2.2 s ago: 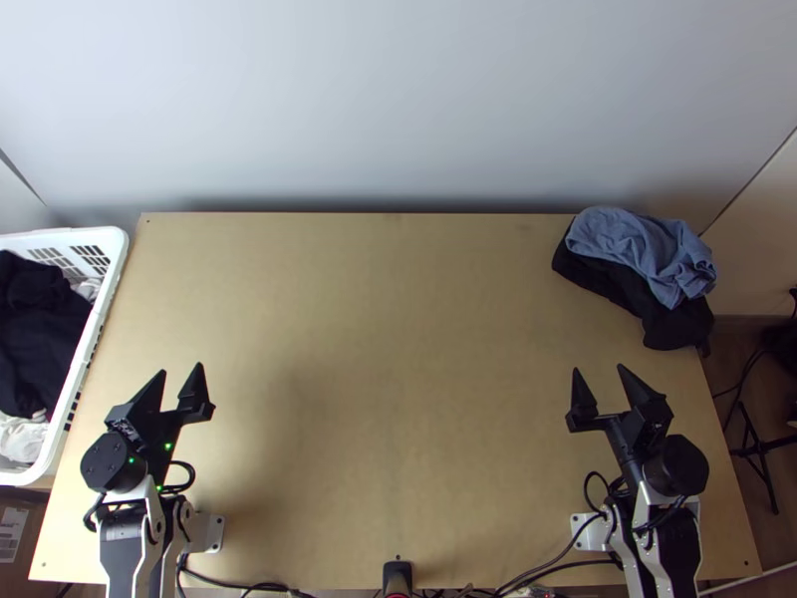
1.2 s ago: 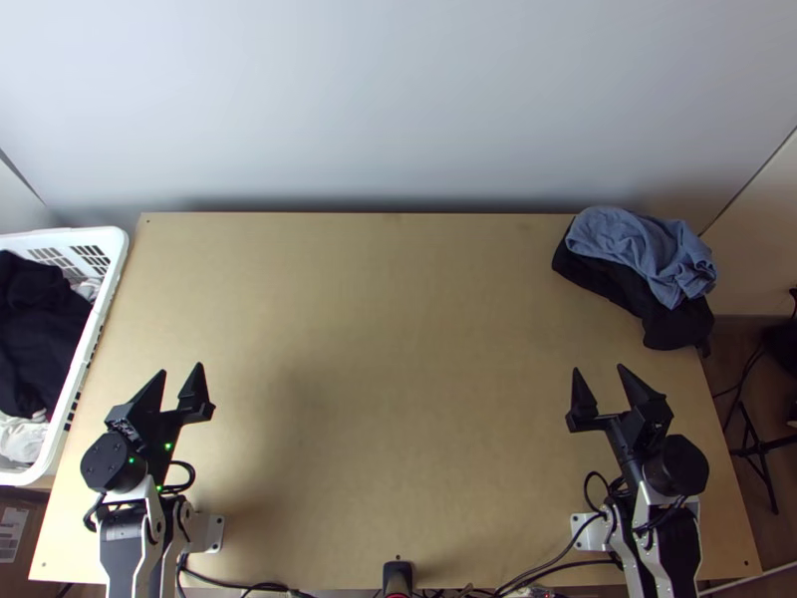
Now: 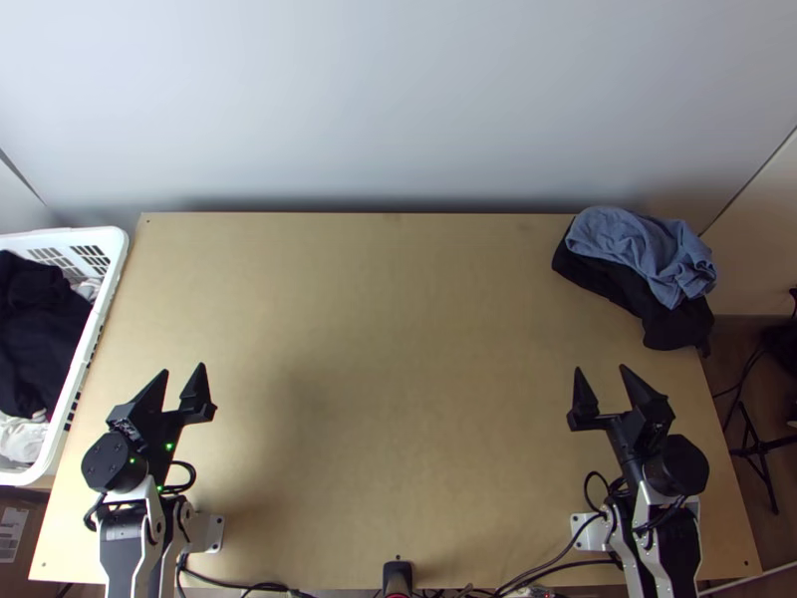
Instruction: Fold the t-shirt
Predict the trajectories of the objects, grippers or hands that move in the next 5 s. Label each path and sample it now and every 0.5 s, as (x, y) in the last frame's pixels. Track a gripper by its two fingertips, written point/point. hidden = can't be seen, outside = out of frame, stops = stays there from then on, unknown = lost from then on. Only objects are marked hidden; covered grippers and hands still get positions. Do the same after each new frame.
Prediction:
robot's left gripper: (172, 373)/(210, 367) (166, 372)/(209, 370) (159, 371)/(204, 369) (134, 343)/(183, 340) (117, 273)/(168, 267) (121, 199)/(172, 191) (127, 198)/(173, 187) (77, 228)/(123, 211) outside/(46, 260) outside/(6, 320) outside/(9, 368)
robot's right gripper: (573, 368)/(620, 365) (583, 366)/(631, 366) (592, 365)/(643, 365) (606, 336)/(661, 333) (599, 242)/(658, 237) (563, 182)/(617, 179) (542, 171)/(593, 171) (512, 181)/(562, 177) (447, 204)/(496, 190) (410, 223)/(459, 201) (410, 227)/(460, 204)

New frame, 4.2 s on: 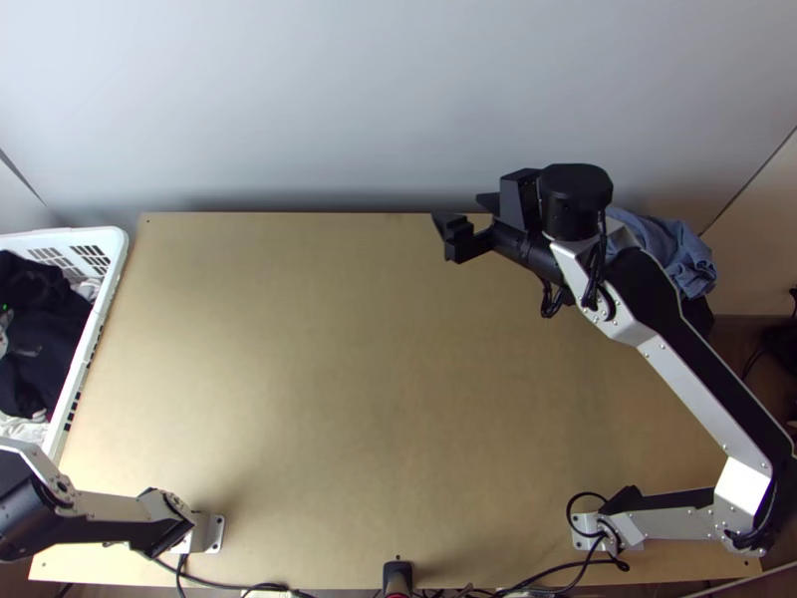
black printed t-shirt: (30, 333) (30, 333) (30, 333) (30, 333) (31, 331) (34, 329) (39, 326) (77, 302) (157, 310) (239, 328) (309, 341)
robot's left gripper: outside/(25, 286) outside/(6, 340) outside/(12, 378) outside/(26, 383) outside/(12, 378) outside outside (86, 222)/(86, 222) (279, 245)/(279, 245) (408, 297)/(408, 297) (499, 327)/(499, 327)
robot's right gripper: (424, 215)/(473, 197) (409, 225)/(458, 203) (410, 227)/(459, 204) (409, 224)/(459, 201) (416, 222)/(467, 201) (422, 228)/(472, 208) (431, 240)/(481, 220) (464, 292)/(511, 273) (500, 343)/(544, 329) (523, 370)/(565, 360) (532, 387)/(574, 379)

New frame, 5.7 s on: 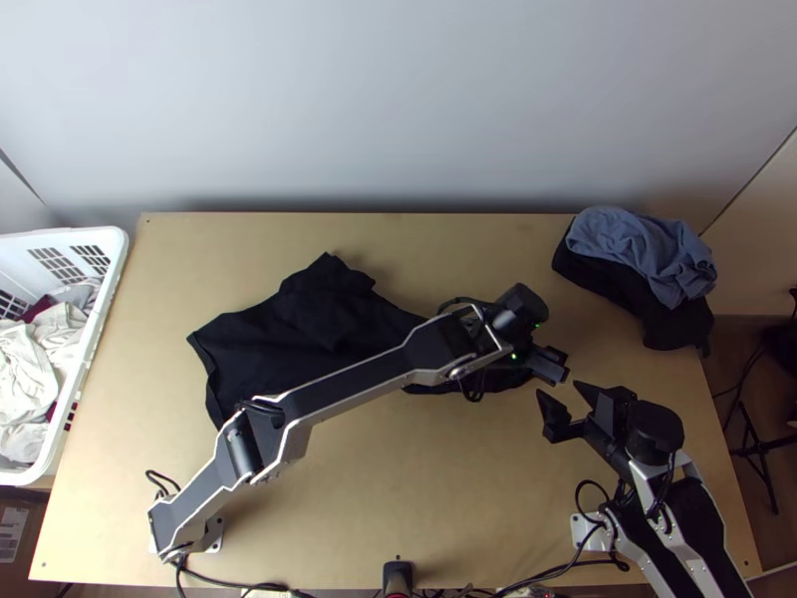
robot's left gripper: (523, 338)/(563, 358) (495, 318)/(538, 343) (398, 297)/(442, 315) (354, 287)/(399, 299) (343, 281)/(389, 293) (329, 279)/(375, 289) (322, 279)/(367, 287) (314, 274)/(359, 282) (310, 273)/(356, 280) (294, 281)/(340, 287) (276, 318)/(321, 328)
robot's right gripper: (533, 392)/(573, 383) (529, 386)/(569, 377) (507, 387)/(544, 377) (501, 399)/(534, 387) (509, 386)/(526, 379) (518, 381)/(518, 381) (504, 406)/(535, 392) (503, 401)/(532, 387) (513, 391)/(517, 389) (529, 369)/(530, 369) (550, 301)/(550, 301)

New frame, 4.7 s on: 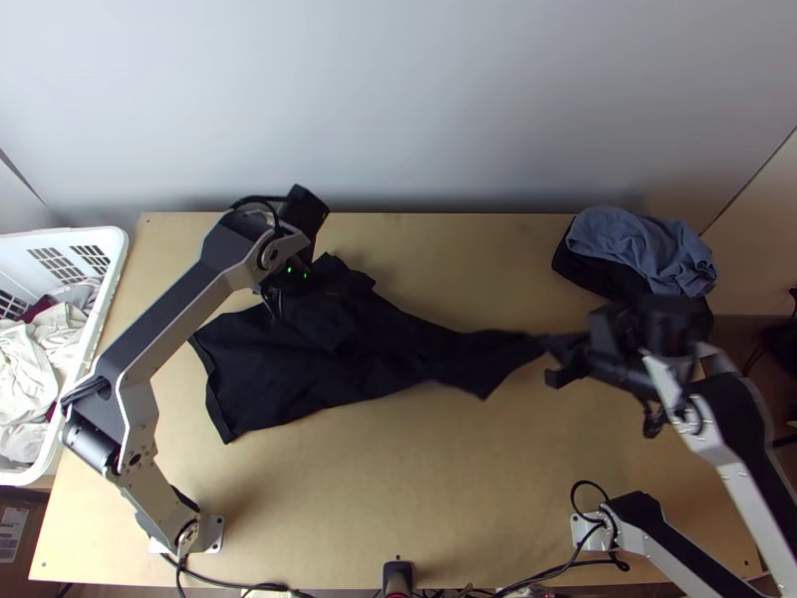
black printed t-shirt: (340, 350) (344, 346) (345, 345) (344, 346) (344, 345) (348, 341) (346, 324) (348, 314) (352, 312) (352, 316) (352, 319)
robot's left gripper: (287, 294)/(332, 300) (267, 337)/(311, 351) (226, 397)/(267, 421) (192, 429)/(233, 447) (217, 427)/(255, 442) (249, 411)/(254, 412) (225, 308)/(225, 308) (201, 278)/(201, 278) (224, 320)/(241, 286) (211, 321)/(228, 289) (237, 302)/(255, 272)
robot's right gripper: (539, 341)/(539, 341) (551, 283)/(551, 283) (541, 271)/(541, 271) (526, 274)/(526, 274) (520, 271)/(520, 271) (526, 263)/(526, 263) (528, 245)/(528, 245) (527, 209)/(527, 209) (516, 200)/(516, 200) (518, 221)/(518, 221) (523, 233)/(523, 233)

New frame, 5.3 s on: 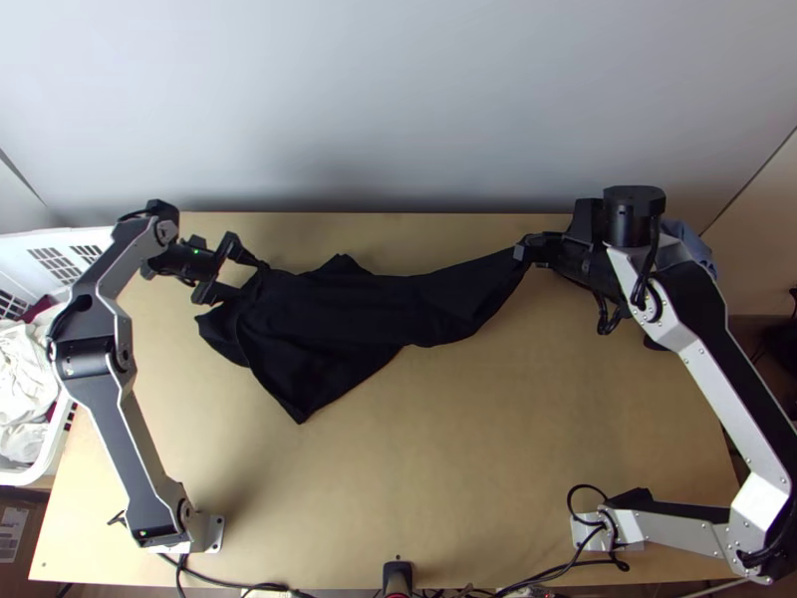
black printed t-shirt: (352, 320) (352, 320) (352, 320) (352, 320) (352, 320) (352, 321) (351, 321) (351, 321) (350, 321) (344, 315) (357, 290)
robot's left gripper: (247, 294)/(265, 265) (253, 292)/(273, 265) (250, 294)/(273, 271) (249, 295)/(270, 276) (246, 304)/(272, 291) (250, 309)/(263, 305) (252, 299)/(259, 297) (255, 292)/(255, 292) (244, 283)/(244, 283) (213, 255)/(213, 255) (147, 234)/(147, 234)
robot's right gripper: (525, 238)/(525, 238) (525, 241)/(525, 241) (524, 240)/(524, 240) (523, 240)/(523, 240) (521, 239)/(521, 239) (521, 239)/(521, 239) (519, 239)/(519, 239) (517, 242)/(517, 242) (516, 244)/(516, 244) (531, 239)/(531, 239) (586, 230)/(586, 230)

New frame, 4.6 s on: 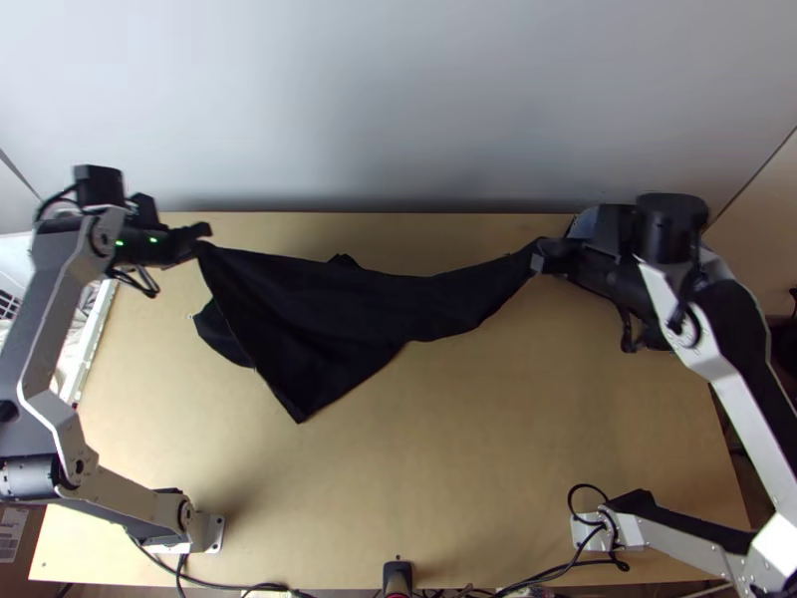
black printed t-shirt: (342, 314) (360, 284) (384, 276) (390, 322) (390, 390) (397, 454) (376, 365) (357, 349) (352, 341) (362, 320) (364, 305)
robot's left gripper: (203, 250)/(203, 250) (134, 229)/(134, 229) (67, 205)/(67, 205) outside outside outside outside (99, 237)/(99, 237) (151, 214)/(151, 214) (187, 190)/(187, 190) (205, 182)/(205, 182)
robot's right gripper: (537, 242)/(537, 242) (605, 217)/(605, 217) (745, 156)/(745, 156) outside outside outside outside (605, 179)/(605, 179) (555, 154)/(555, 154) (534, 128)/(534, 128) (524, 112)/(524, 112)

